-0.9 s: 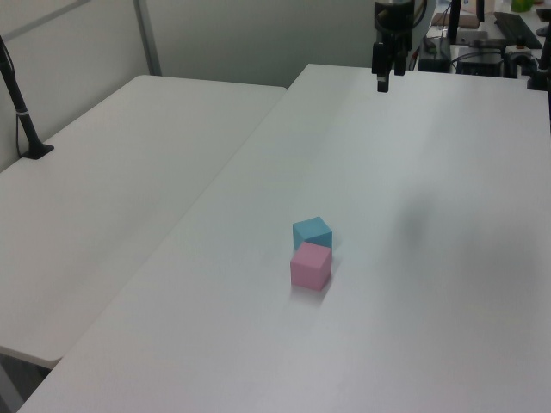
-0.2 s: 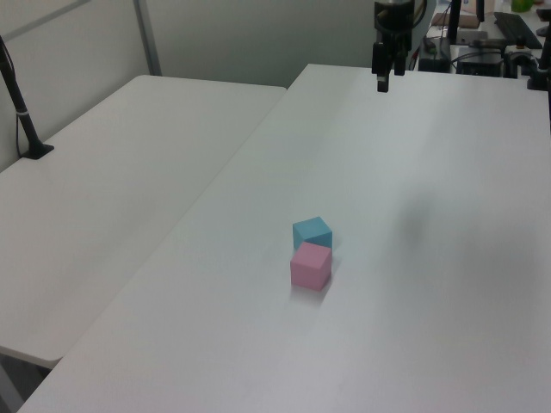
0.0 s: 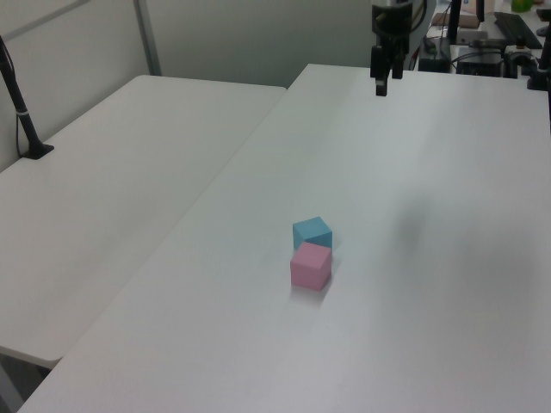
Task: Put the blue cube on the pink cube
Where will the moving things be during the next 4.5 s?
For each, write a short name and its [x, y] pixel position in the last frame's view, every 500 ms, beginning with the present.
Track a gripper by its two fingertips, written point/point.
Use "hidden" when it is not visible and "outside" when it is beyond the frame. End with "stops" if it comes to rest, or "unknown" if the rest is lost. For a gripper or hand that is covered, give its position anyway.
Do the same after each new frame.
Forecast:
blue cube: [313, 237] [313, 237] [313, 237] [312, 234] [307, 213] [307, 217] [311, 238] stops
gripper: [396, 82]/[381, 98] [357, 142]/[349, 162] [334, 194]/[338, 219] [321, 224]/[329, 250] [313, 210]/[316, 228] [318, 208]/[315, 226] [324, 233]/[317, 251] [327, 218]/[316, 247] [363, 105]/[353, 126] [405, 62]/[390, 80]

